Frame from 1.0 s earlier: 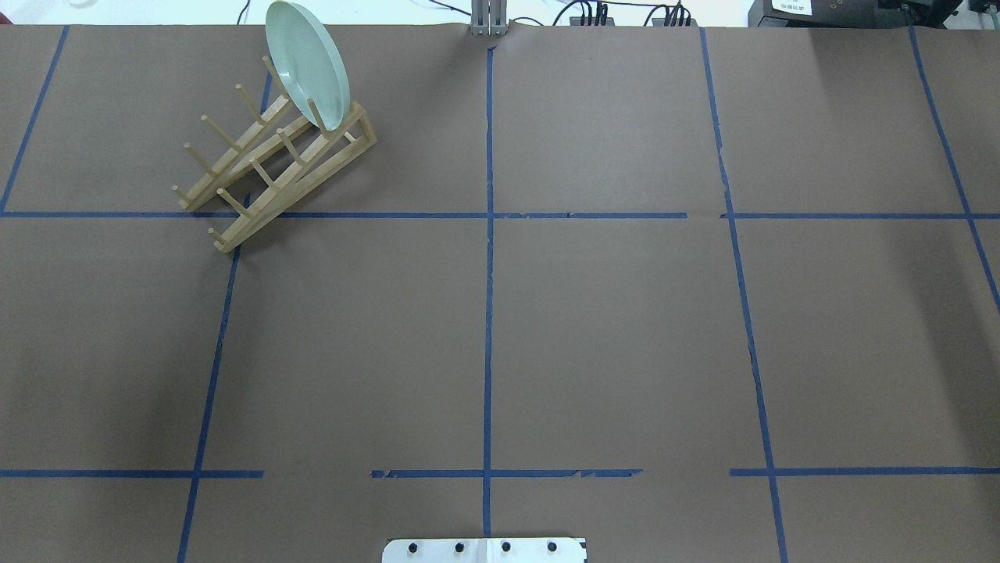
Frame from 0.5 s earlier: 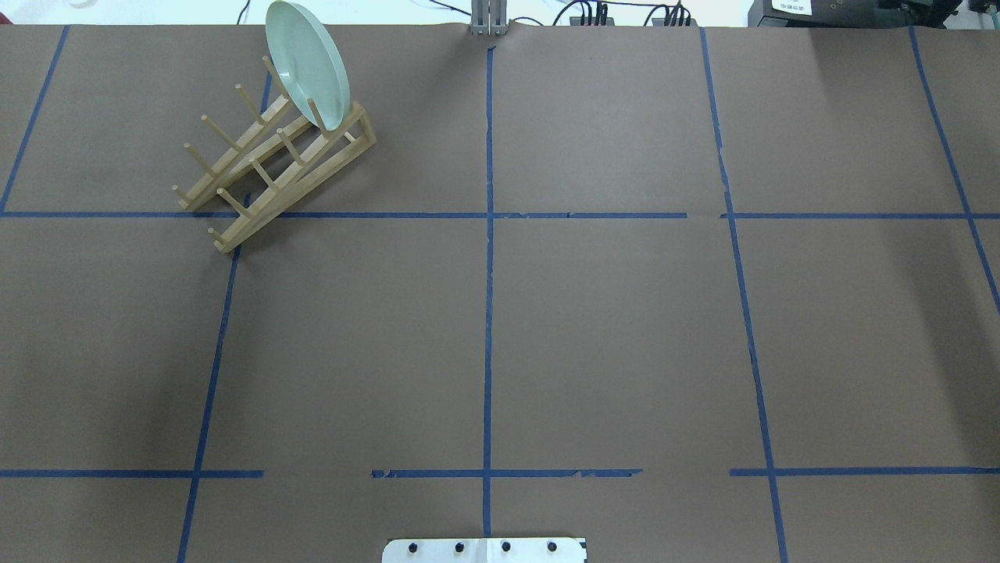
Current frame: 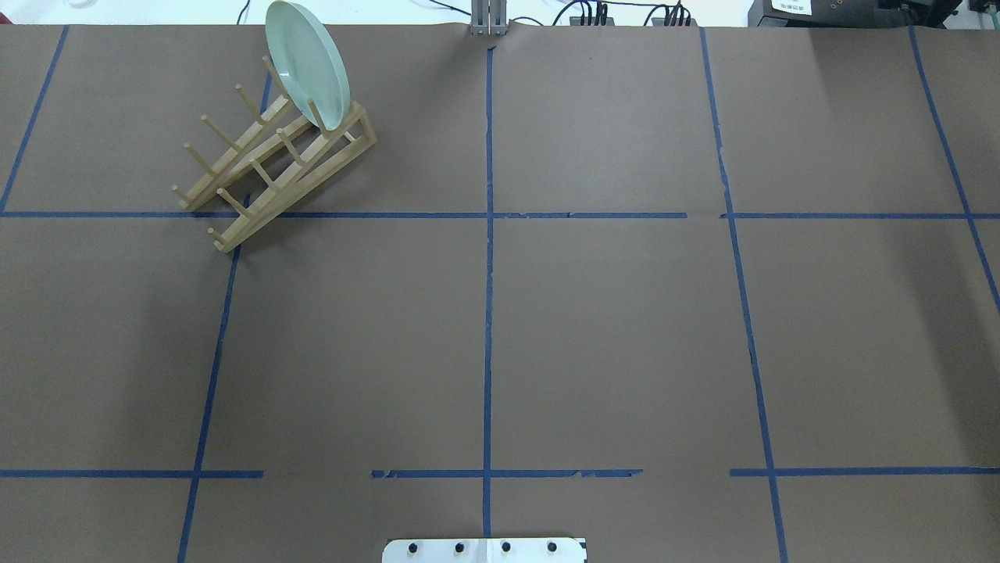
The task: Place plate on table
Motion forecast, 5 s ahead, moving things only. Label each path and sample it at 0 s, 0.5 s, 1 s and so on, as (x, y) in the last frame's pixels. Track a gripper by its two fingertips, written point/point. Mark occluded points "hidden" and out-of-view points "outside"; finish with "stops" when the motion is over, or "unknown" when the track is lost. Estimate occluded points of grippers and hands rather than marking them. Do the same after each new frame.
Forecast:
pale green plate: (308, 64) (308, 64) (308, 64) (308, 64) (308, 64) (308, 64) (303, 54) (273, 23) (247, 30) (254, 112) (263, 179)
black robot gripper: outside outside outside (228, 42)/(222, 6) (293, 49)/(309, 3) (314, 37)/(326, 7) (296, 16)/(310, 5) outside outside outside (275, 141)/(265, 135)

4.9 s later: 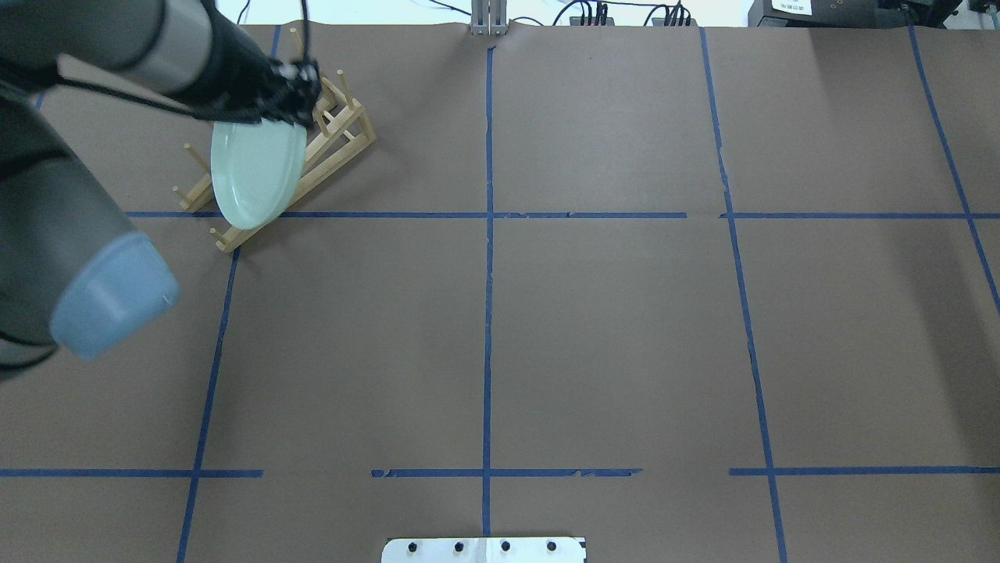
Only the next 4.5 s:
pale green plate: (258, 159) (295, 304) (306, 339) (320, 352) stops
black robot gripper: (267, 114)/(255, 106) (327, 311)/(332, 318) (343, 349)/(348, 358) (350, 340)/(358, 361) (276, 184)/(263, 177) outside outside outside outside outside

